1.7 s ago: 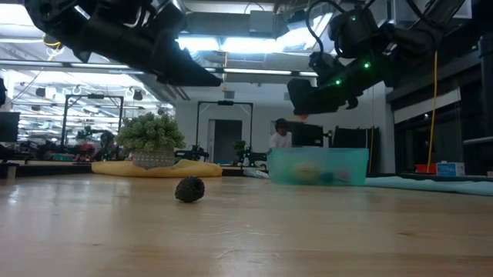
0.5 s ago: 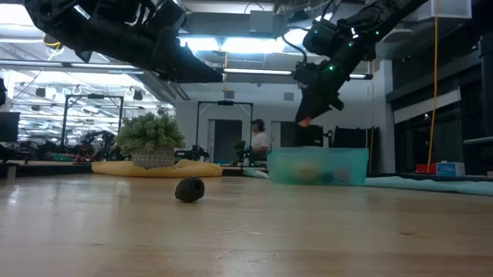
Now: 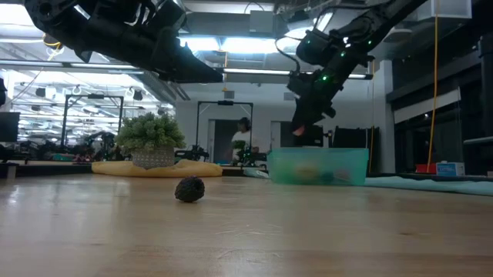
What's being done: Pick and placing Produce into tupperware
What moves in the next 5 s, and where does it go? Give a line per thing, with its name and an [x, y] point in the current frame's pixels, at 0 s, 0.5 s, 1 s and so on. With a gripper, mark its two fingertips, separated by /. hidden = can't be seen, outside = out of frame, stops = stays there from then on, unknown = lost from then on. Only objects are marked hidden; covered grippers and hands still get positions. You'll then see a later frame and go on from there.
small red fruit: [299, 130] [298, 149] [297, 164] hidden hidden hidden hidden hidden hidden hidden hidden
robot's left gripper: [221, 80]/[222, 80] [221, 80]/[222, 80] [221, 81]/[222, 81] [221, 82]/[221, 82] [221, 83]/[221, 83] [220, 85]/[220, 85] [208, 63]/[206, 61] [182, 41]/[175, 35] [170, 35]/[164, 31] [170, 40]/[166, 37] [178, 95]/[165, 90]
robot's right gripper: [292, 130]/[295, 131] [290, 156]/[293, 157] [286, 167]/[289, 167] [284, 165]/[289, 166] [282, 161]/[290, 162] [269, 140]/[276, 142] [286, 92]/[290, 94] [310, 59]/[304, 68] [315, 50]/[307, 62] [320, 43]/[310, 61] [325, 38]/[313, 59]

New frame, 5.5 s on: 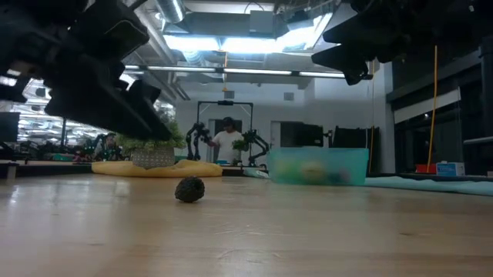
robot's left gripper: [170, 139]/[150, 139] [171, 184]/[153, 189] [197, 198]/[183, 205] [200, 197]/[186, 204] [199, 197]/[188, 203] [198, 197]/[190, 202] [198, 197]/[192, 200] [198, 196]/[192, 200] [205, 193]/[195, 197] [206, 193]/[198, 196] [202, 197]/[196, 199]

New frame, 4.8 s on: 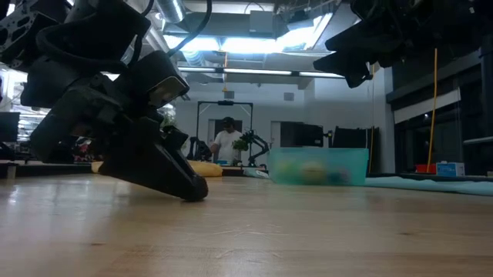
blackberry: [193, 189] [199, 181] [229, 115] [238, 98] [248, 98] [258, 101] [268, 105] stops
robot's left gripper: [202, 196]/[196, 199] [207, 189]/[201, 191] [233, 125]/[231, 125] [242, 99]/[242, 100] [264, 87]/[263, 88] [274, 107]/[274, 109] stops
robot's right gripper: [328, 46]/[315, 65] [327, 47]/[315, 66] [323, 47]/[314, 68] [312, 49]/[309, 73] [298, 67]/[300, 89] [282, 79]/[285, 101] [272, 89]/[276, 109] [272, 97]/[277, 117] [266, 95]/[271, 115] [265, 95]/[270, 115] [262, 98]/[267, 117]

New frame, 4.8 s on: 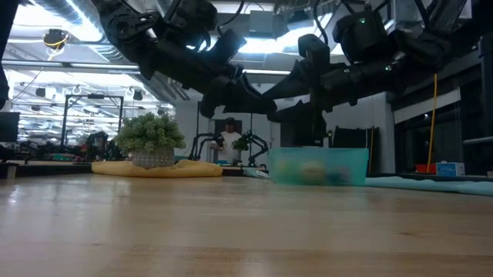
blackberry: [270, 107] [270, 108] [270, 108] [270, 109] [268, 99] [269, 98] [280, 105] [297, 113] [310, 122] [314, 125] [311, 127]
robot's left gripper: [272, 108]/[272, 111] [272, 109]/[271, 112] [272, 110]/[271, 112] [272, 109]/[271, 113] [271, 106]/[271, 111] [260, 82]/[260, 84] [250, 93]/[251, 95] [250, 98]/[250, 99] [254, 93]/[253, 93] stops
robot's right gripper: [262, 98]/[267, 118] [262, 98]/[266, 115] [264, 101]/[265, 112] [264, 102]/[265, 111] [264, 100]/[265, 109] [267, 93]/[268, 101] [278, 105]/[280, 112] [290, 113]/[292, 117] [305, 118]/[308, 120] [314, 126]/[318, 127] [306, 120]/[309, 121]

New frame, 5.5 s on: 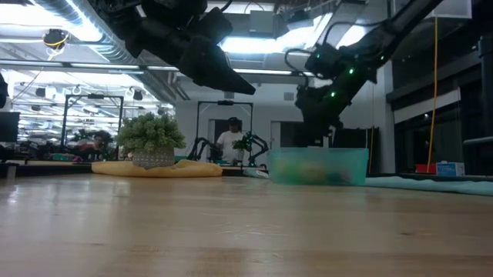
blackberry: [310, 142] [307, 158] [307, 158] [306, 163] hidden hidden hidden hidden hidden hidden hidden
robot's left gripper: [254, 93]/[254, 93] [254, 93]/[254, 93] [254, 93]/[253, 93] [254, 93]/[254, 93] [254, 93]/[254, 93] [251, 81]/[251, 81] [234, 67]/[233, 65] [202, 44]/[200, 41] [148, 42]/[145, 38] [142, 65]/[139, 62] [137, 84]/[133, 82]
robot's right gripper: [298, 143]/[301, 143] [291, 156]/[295, 157] [291, 155]/[294, 156] [291, 163]/[294, 164] [288, 161]/[292, 162] [285, 152]/[291, 154] [284, 152]/[290, 155] [266, 142]/[269, 145] [249, 77]/[250, 84] [247, 55]/[246, 64] [295, 30]/[289, 40]

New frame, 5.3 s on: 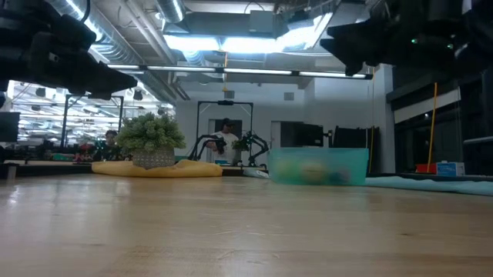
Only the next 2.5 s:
robot's right gripper: [326, 33]/[319, 43] [331, 38]/[324, 49] [391, 3]/[373, 16] outside/[416, 6] [452, 4]/[421, 19] [452, 4]/[420, 21]

